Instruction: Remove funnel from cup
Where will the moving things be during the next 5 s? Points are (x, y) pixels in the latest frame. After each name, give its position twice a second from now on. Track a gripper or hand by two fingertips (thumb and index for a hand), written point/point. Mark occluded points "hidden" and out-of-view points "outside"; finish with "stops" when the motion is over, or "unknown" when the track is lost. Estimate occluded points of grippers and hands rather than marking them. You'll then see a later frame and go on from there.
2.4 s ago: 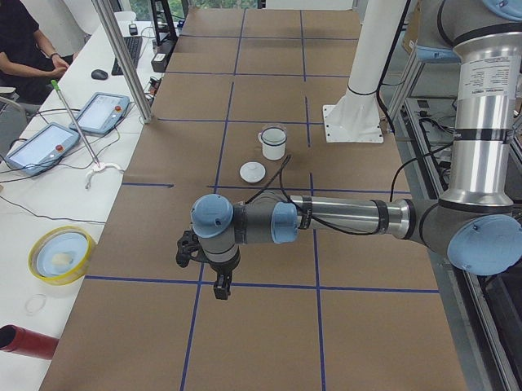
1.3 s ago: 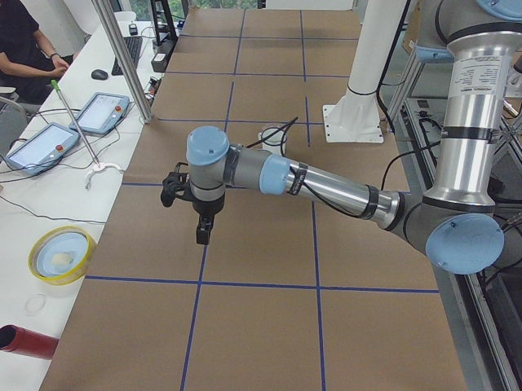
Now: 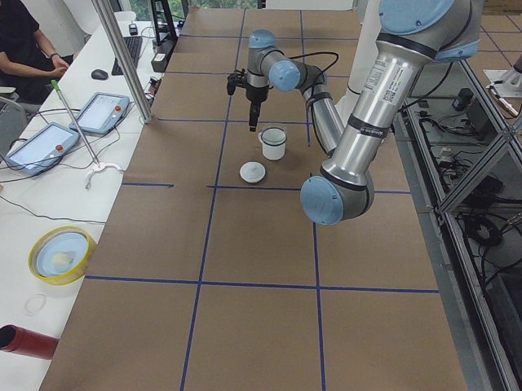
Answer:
clear funnel: (274, 136) (274, 136) (274, 136) (274, 136) (274, 136) (272, 129) (269, 120) (246, 117) (219, 116) (205, 124) (197, 138)
robot's left gripper: (253, 131)/(256, 116) (263, 132)/(264, 119) (274, 134)/(274, 121) (276, 133)/(276, 124) (276, 129)/(276, 127) (277, 121)/(277, 121) (267, 108)/(267, 107) (250, 98)/(250, 98) (216, 101)/(215, 100) (184, 114)/(184, 113) (177, 131)/(177, 130)

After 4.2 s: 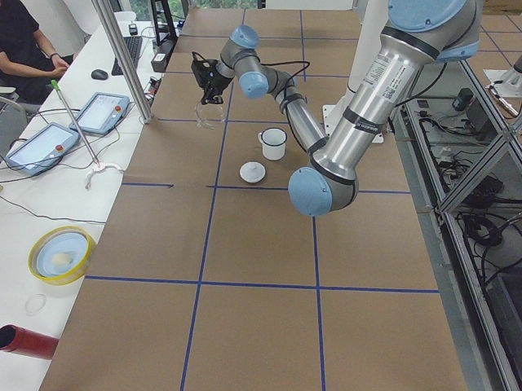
clear funnel: (210, 115) (202, 129) (195, 143) (192, 153) (194, 157) (196, 160) stops
robot's left gripper: (203, 105)/(202, 104) (176, 120)/(176, 119) (181, 135)/(181, 135) (187, 144)/(187, 143) (188, 147)/(187, 147) (189, 151)/(188, 149) (197, 158)/(188, 145) (201, 156)/(192, 138) (216, 158)/(209, 139) (229, 158)/(225, 140) (232, 169)/(233, 153)

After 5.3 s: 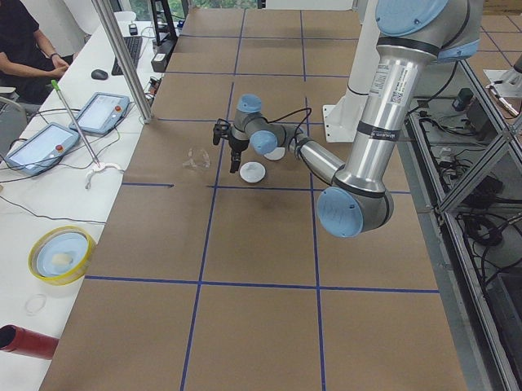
white round lid: (253, 172) (253, 172) (253, 172) (253, 172) (253, 172) (253, 172) (254, 166) (257, 153) (260, 139) (265, 133) (271, 132)
hand on the right: (62, 67)/(68, 69) (62, 67)/(68, 69) (62, 67)/(68, 69) (62, 67)/(68, 69) (62, 67)/(68, 69) (62, 67)/(68, 69) (60, 67)/(67, 69) (57, 66)/(65, 70) (53, 66)/(63, 70) stops
robot's left gripper: (233, 172)/(235, 156) (243, 173)/(245, 158) (246, 174)/(248, 160) (249, 173)/(250, 163) (251, 173)/(251, 163) (252, 172)/(252, 164) (252, 171)/(253, 165) (257, 159)/(257, 153) (256, 138)/(256, 132) (268, 129)/(267, 123) (270, 130)/(269, 124)

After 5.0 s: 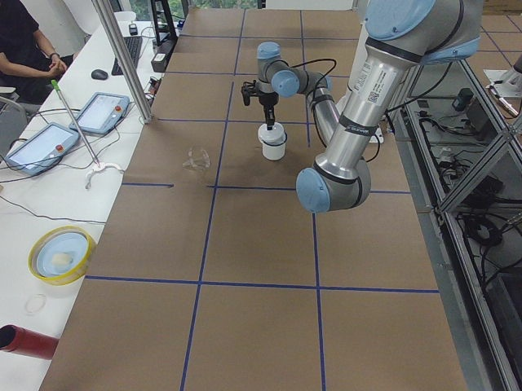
robot's left gripper: (270, 130)/(269, 124) (271, 131)/(270, 125) (272, 131)/(271, 126) (272, 133)/(270, 121) (271, 131)/(269, 117) (251, 127)/(251, 112) (213, 144)/(220, 129) (179, 198)/(193, 179) (178, 265)/(195, 239) (220, 295)/(231, 266) (233, 299)/(243, 269)

